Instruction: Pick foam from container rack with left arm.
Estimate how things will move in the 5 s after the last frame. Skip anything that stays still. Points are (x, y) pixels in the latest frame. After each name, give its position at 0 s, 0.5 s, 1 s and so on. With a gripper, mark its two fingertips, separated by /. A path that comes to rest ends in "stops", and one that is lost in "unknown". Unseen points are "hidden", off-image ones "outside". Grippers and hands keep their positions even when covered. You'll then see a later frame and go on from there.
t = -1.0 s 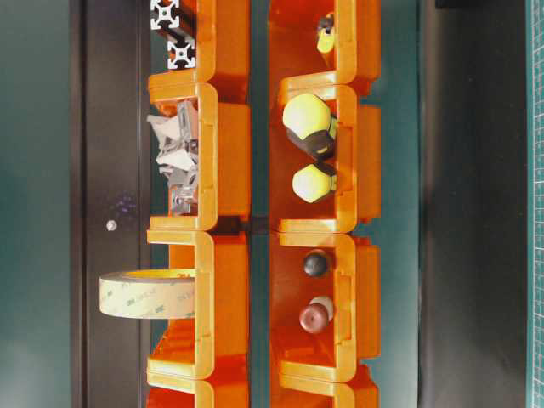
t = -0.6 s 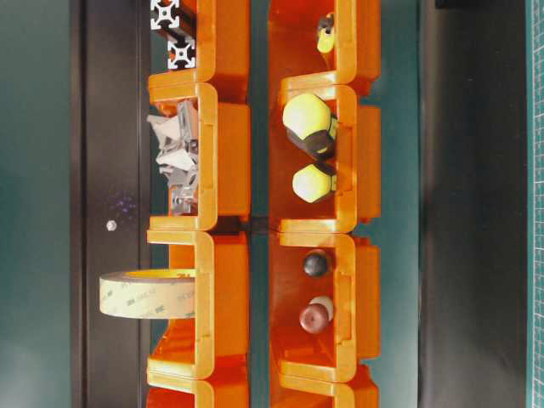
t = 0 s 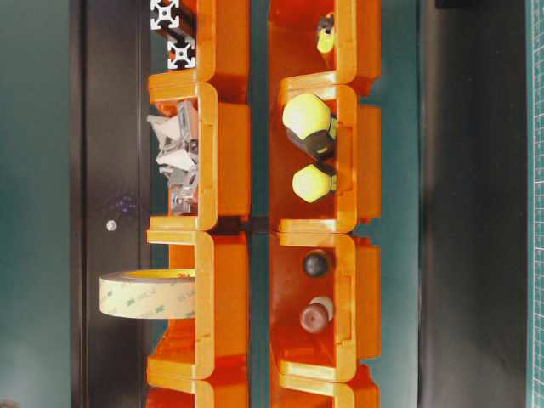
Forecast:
roll of 3M foam tape: (163, 294) (163, 294) (163, 294) (163, 294) (163, 294) (163, 294) (150, 279) (65, 272) (4, 304) (233, 337) (367, 353)
black two-finger gripper: (0, 365)/(12, 404) (0, 349)/(32, 389) (0, 324)/(52, 367) (36, 285)/(103, 332) (71, 263)/(128, 319) (106, 241)/(151, 306) (104, 240)/(122, 281) (10, 248)/(21, 276) outside outside outside

